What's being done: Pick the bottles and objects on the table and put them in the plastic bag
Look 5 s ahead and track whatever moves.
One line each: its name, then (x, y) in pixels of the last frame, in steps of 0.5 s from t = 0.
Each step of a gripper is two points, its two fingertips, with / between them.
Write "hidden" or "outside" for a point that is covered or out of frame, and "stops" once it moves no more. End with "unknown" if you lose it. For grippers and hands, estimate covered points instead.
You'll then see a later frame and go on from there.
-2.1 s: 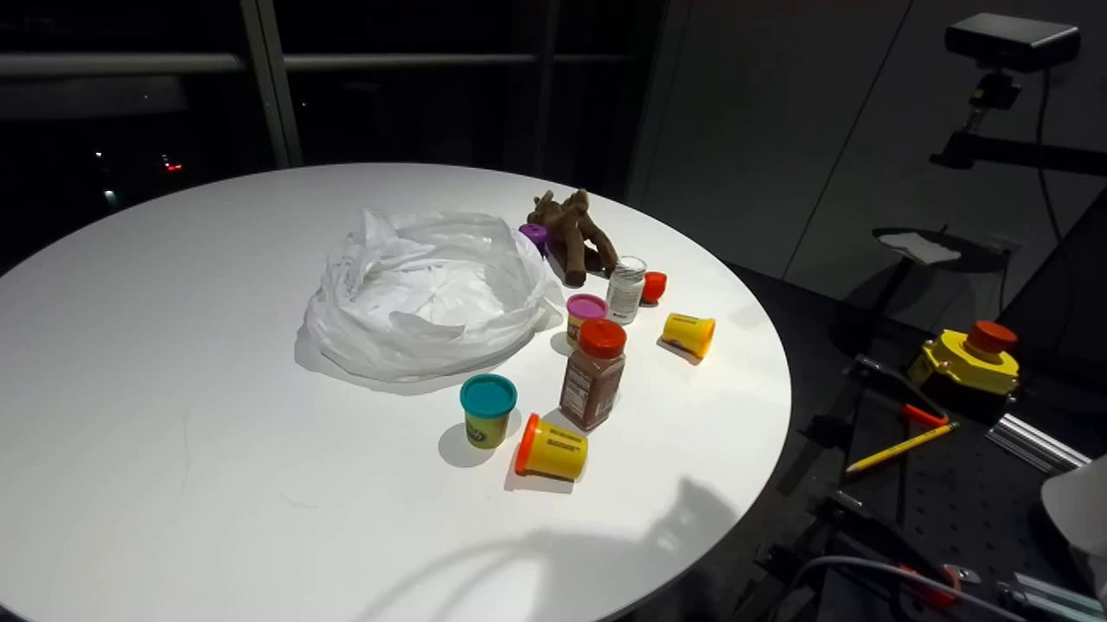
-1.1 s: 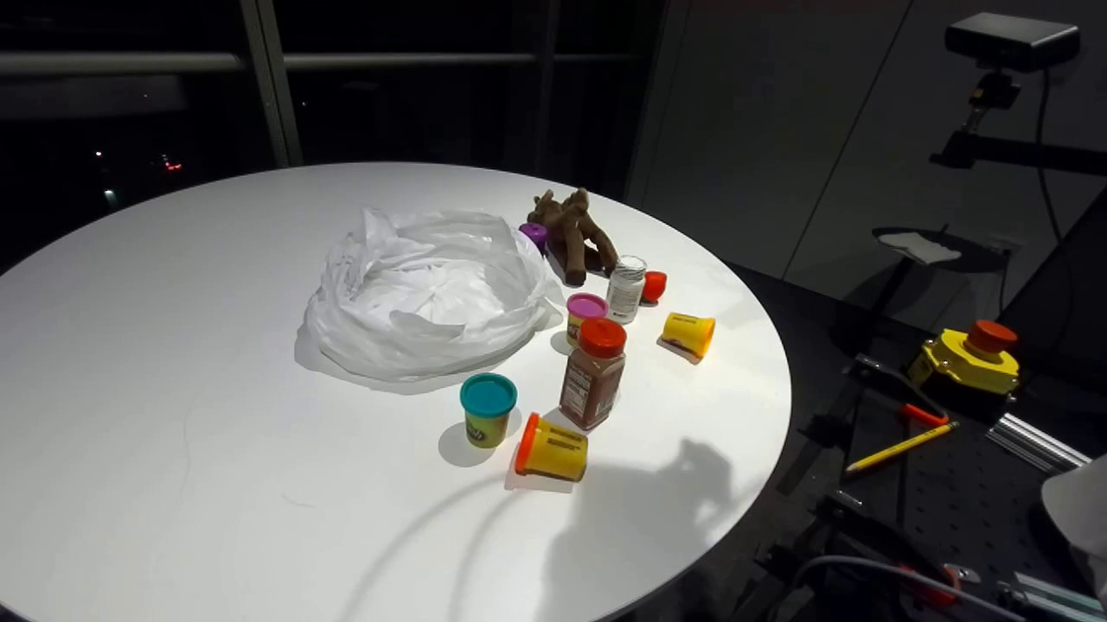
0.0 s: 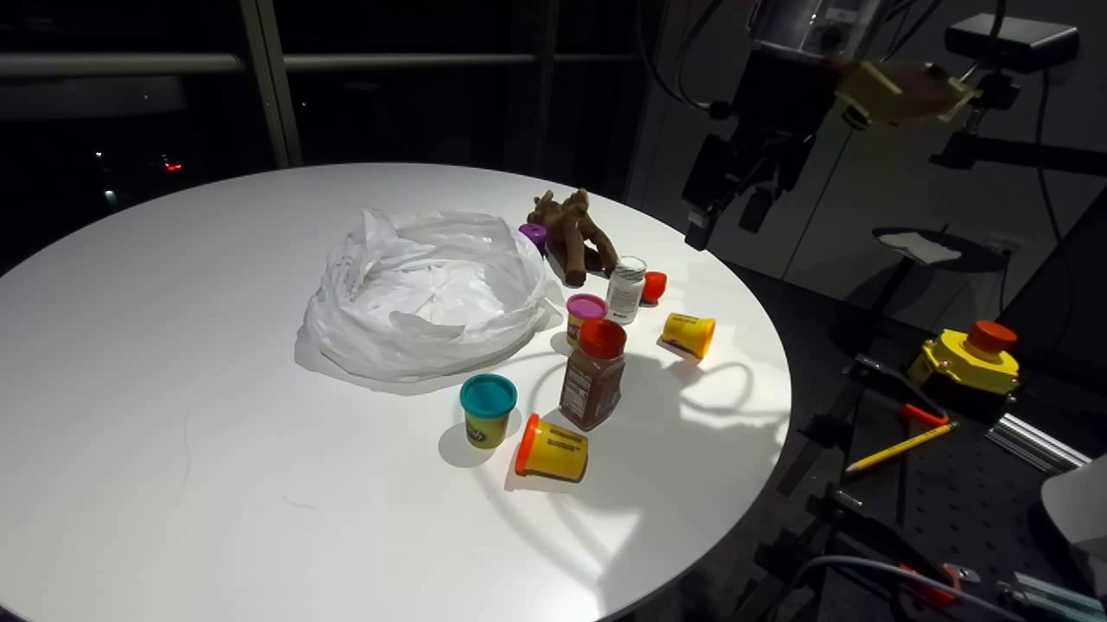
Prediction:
small white pill bottle: (624, 289) (624, 289) (624, 289) (622, 277) (557, 222) (499, 200) (478, 226) (482, 240) stops
gripper: (744, 229)/(696, 246) (699, 259)/(653, 276) (668, 270)/(624, 286) (645, 275)/(623, 283) (591, 194)/(564, 199) (513, 193)/(483, 198) (496, 224)/(468, 227) (503, 234)/(476, 237) (510, 203)/(449, 207) (554, 199)/(481, 209) (652, 289)/(577, 315)

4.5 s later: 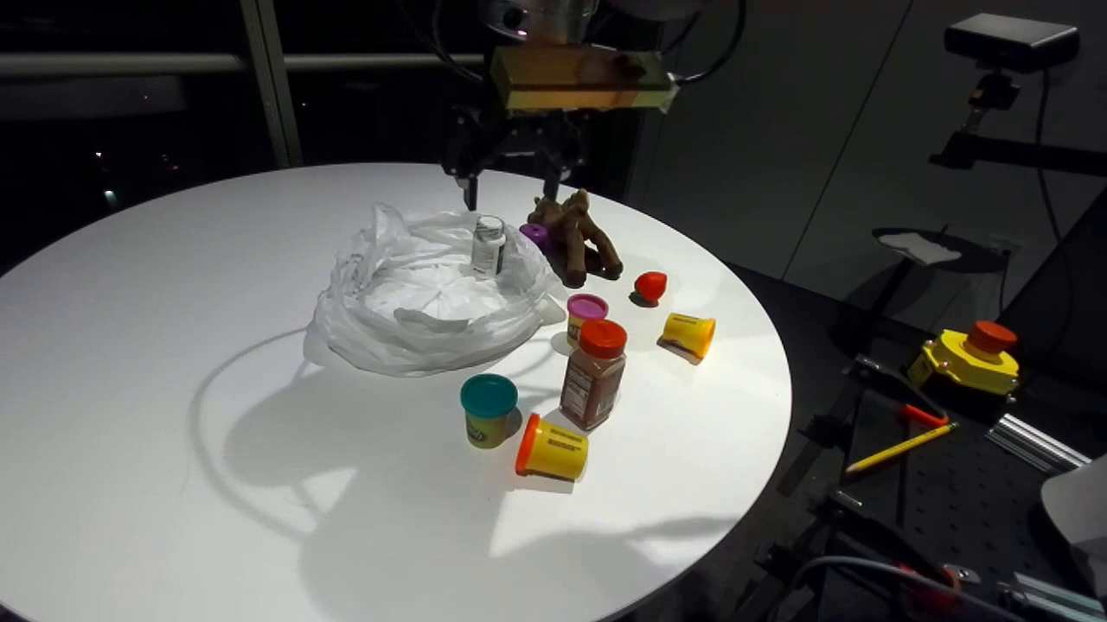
spice bottle with red cap: (593, 375) (593, 375) (593, 375) (593, 375) (598, 367) (585, 347) (510, 260) (452, 201) (454, 242) (452, 272) (460, 308)
gripper: (546, 196)/(473, 205) (648, 282)/(573, 307) (664, 337)/(598, 368) (633, 352)/(592, 378) (623, 321)/(586, 355) (610, 347)/(589, 368) (554, 290)/(528, 306) (461, 173)/(425, 178) (467, 240)/(436, 243) (463, 232)/(412, 235) (465, 187)/(377, 191)

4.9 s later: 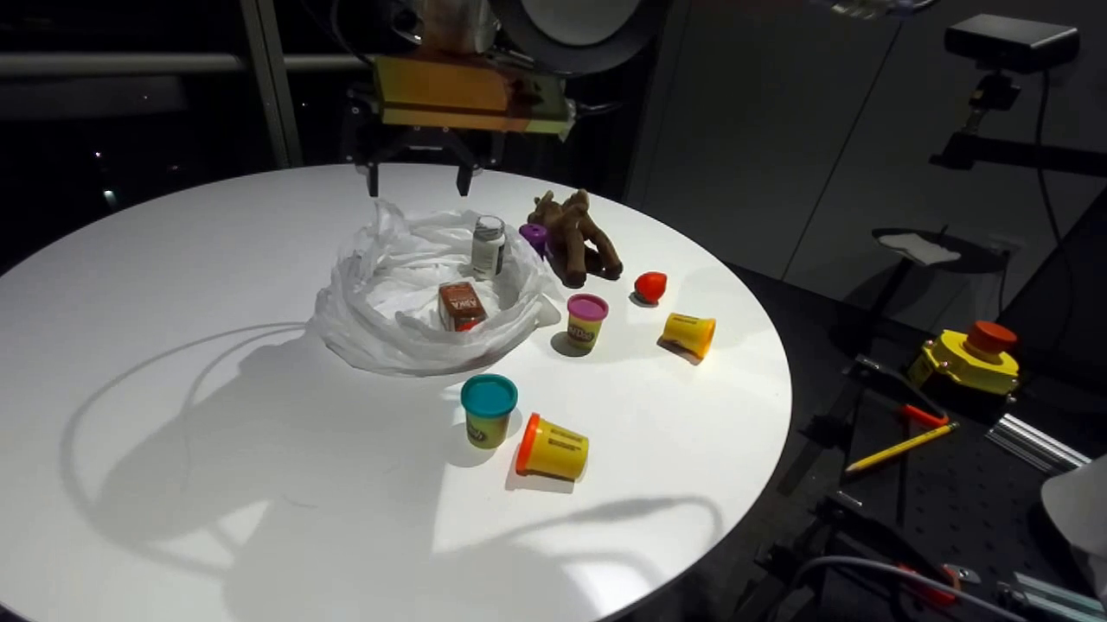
Play-Doh tub with teal lid: (488, 409) (488, 409) (488, 409) (488, 409) (491, 406) (491, 400) (462, 321) (461, 200) (509, 202) (504, 228) (511, 260)
gripper: (457, 188)/(375, 189) (544, 249)/(452, 274) (602, 389)/(524, 446) (572, 391)/(505, 440) (538, 380)/(473, 425) (509, 390)/(474, 414) (464, 315)/(426, 330) (477, 177)/(441, 178) (529, 201)/(497, 200) (518, 225)/(486, 224) (530, 275)/(499, 277)

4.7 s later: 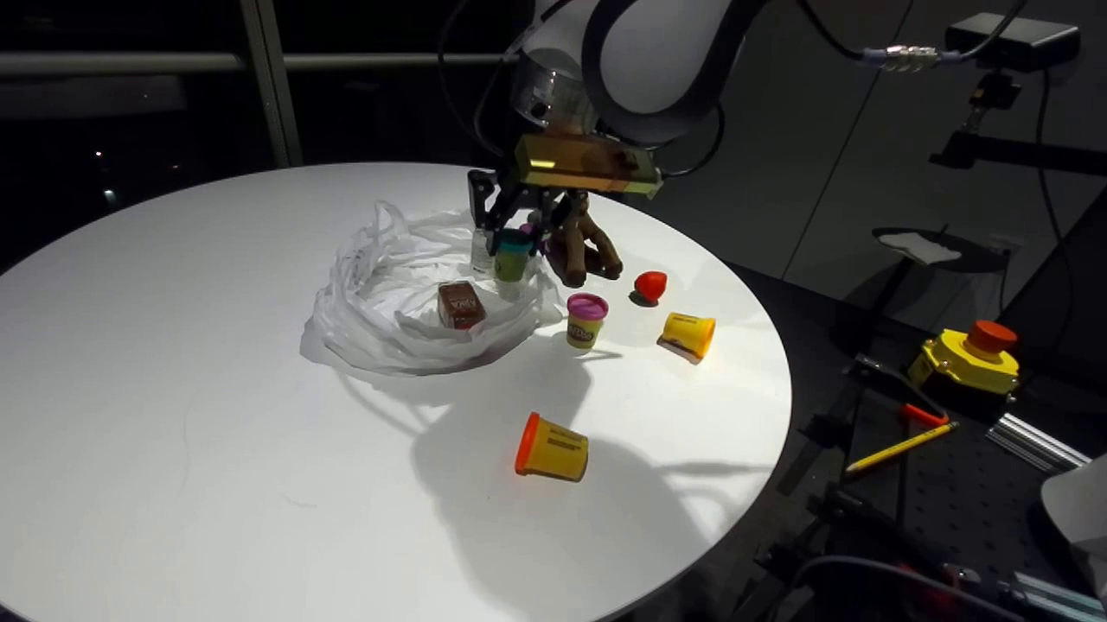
Play-Doh tub with teal lid: (512, 254) (510, 266) (508, 278) stops
Play-Doh tub with orange lid: (552, 449) (552, 449) (552, 449) (552, 449) (552, 449) (552, 449) (552, 449) (545, 435) (507, 351) (471, 240) (454, 227)
gripper: (525, 253)/(493, 254) (526, 276)/(490, 277) (503, 232)/(429, 234) (585, 346)/(523, 395) (637, 426)/(609, 504) (616, 422)/(595, 493) (574, 423)/(552, 495) (544, 439)/(531, 484) (495, 342)/(477, 368) (474, 234)/(448, 245) (464, 219)/(438, 225)

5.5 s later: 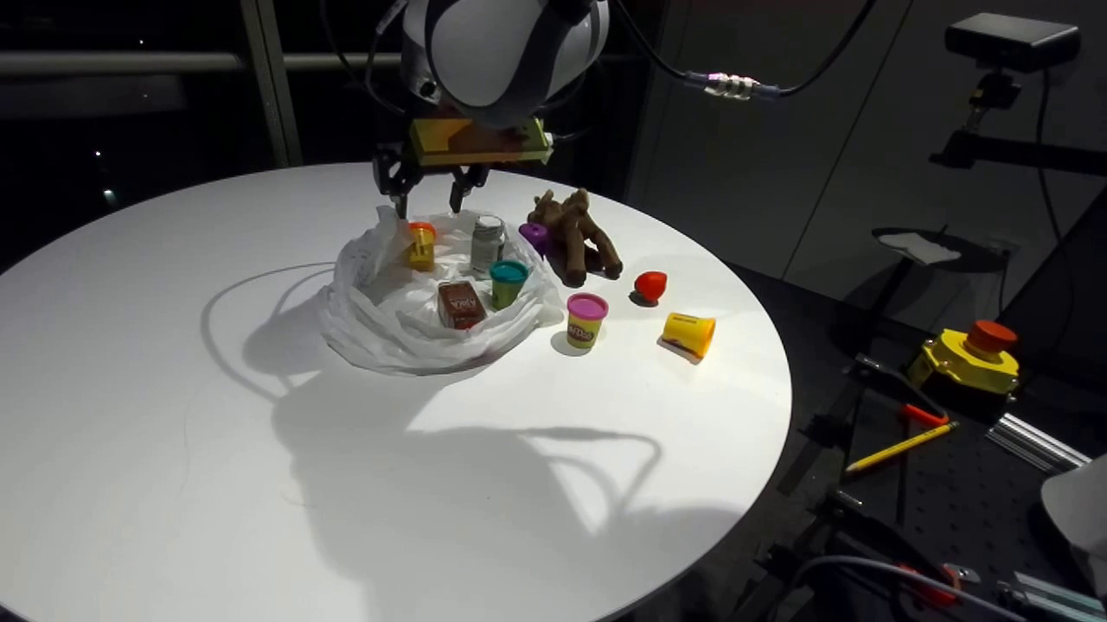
Play-Doh tub with pink lid: (585, 320) (585, 320) (585, 320) (585, 320) (585, 320) (584, 319) (574, 311) (530, 241) (490, 213) (475, 240) (462, 255)
gripper: (450, 208)/(403, 214) (470, 190)/(405, 194) (575, 170)/(505, 179) (644, 251)/(581, 263) (637, 293)/(582, 310) (621, 306)/(568, 324) (588, 304)/(561, 314) (548, 235)/(517, 242) (504, 211)/(471, 215) (491, 240)/(458, 242) (476, 253)/(444, 256)

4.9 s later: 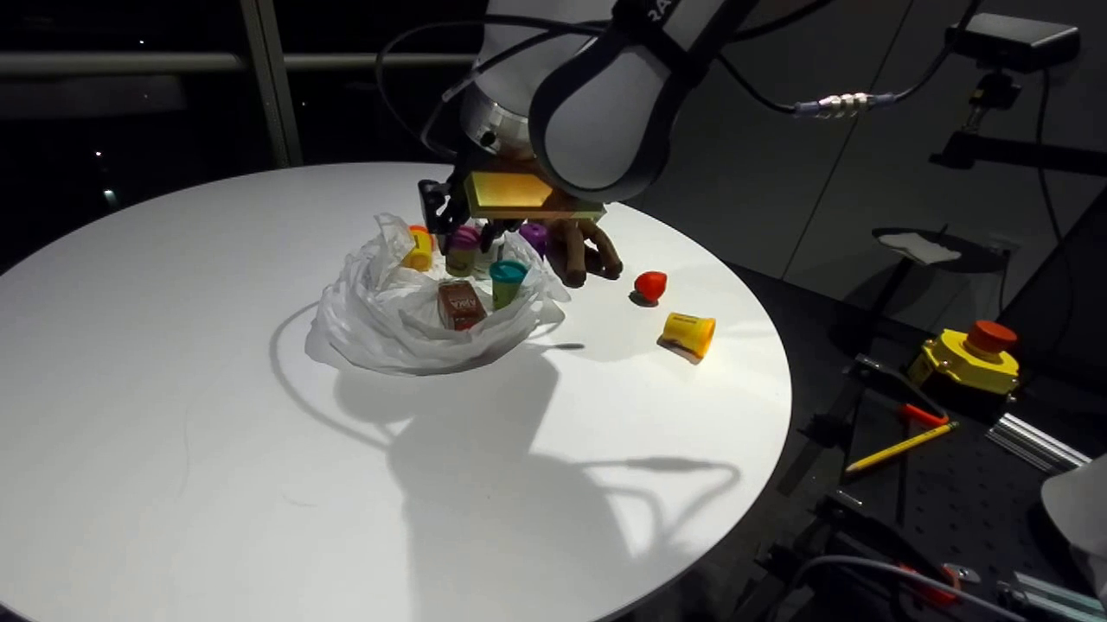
gripper: (477, 248)/(445, 250) (481, 250)/(432, 253) (493, 184)/(425, 179) (613, 139)/(549, 138) (728, 219)/(681, 237) (710, 261)/(675, 285) (722, 313)/(697, 346) (735, 318)/(718, 356) (739, 328)/(723, 368) (722, 326)/(703, 362) (707, 327)/(696, 345)

